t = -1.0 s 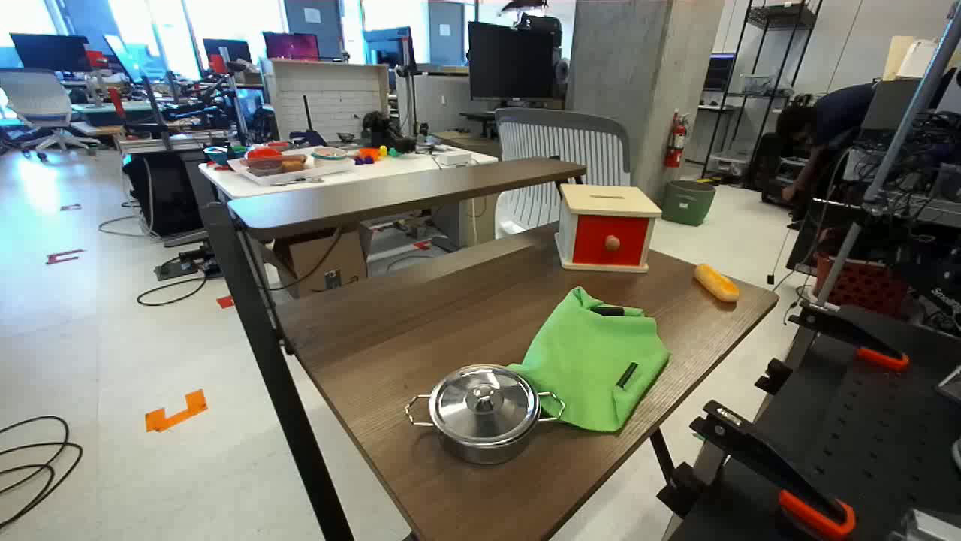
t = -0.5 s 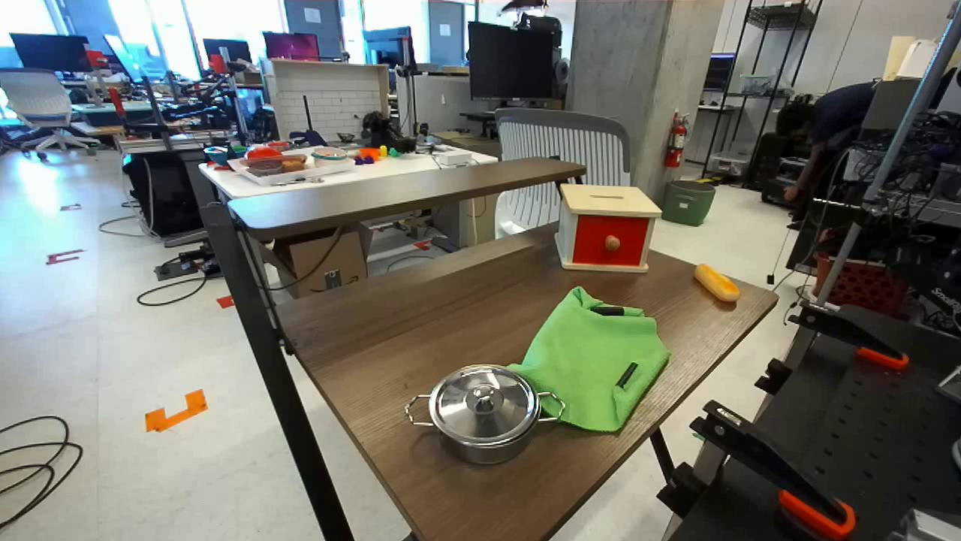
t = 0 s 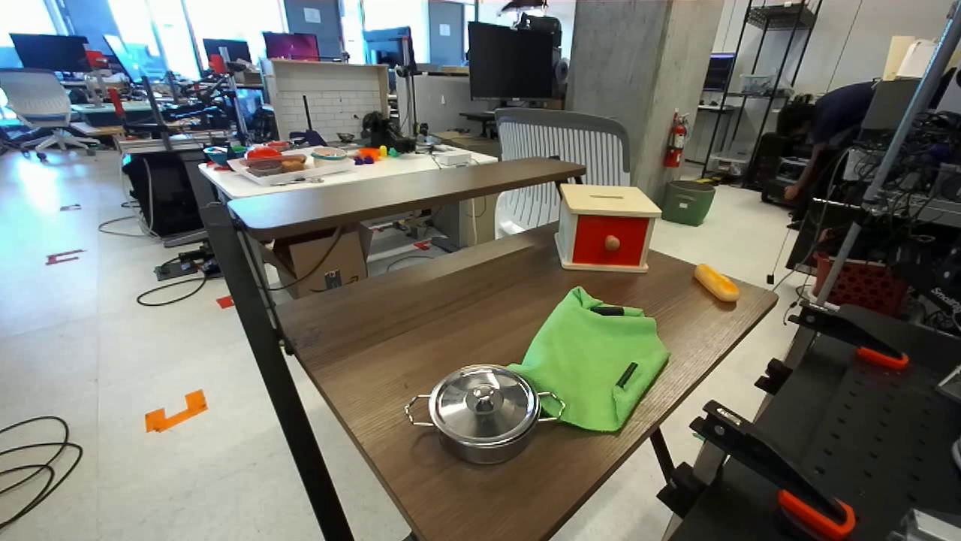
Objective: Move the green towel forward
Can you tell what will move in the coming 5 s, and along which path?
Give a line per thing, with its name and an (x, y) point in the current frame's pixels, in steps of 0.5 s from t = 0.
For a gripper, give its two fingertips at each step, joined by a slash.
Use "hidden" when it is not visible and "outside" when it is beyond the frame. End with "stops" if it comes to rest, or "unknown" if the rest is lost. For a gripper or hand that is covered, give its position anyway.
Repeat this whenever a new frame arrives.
green towel: (595, 362) (595, 362) (595, 362) (595, 362) (595, 362) (595, 362) (593, 362) (568, 353) (524, 337) (480, 329) (437, 332)
gripper: outside outside (796, 104)/(765, 96) (728, 218)/(690, 229) (680, 280)/(640, 303) (650, 316)/(611, 348) (626, 339)/(586, 371) (598, 346)/(556, 377) (555, 338)/(512, 366) (516, 322)/(472, 347) (470, 323)/(421, 350)

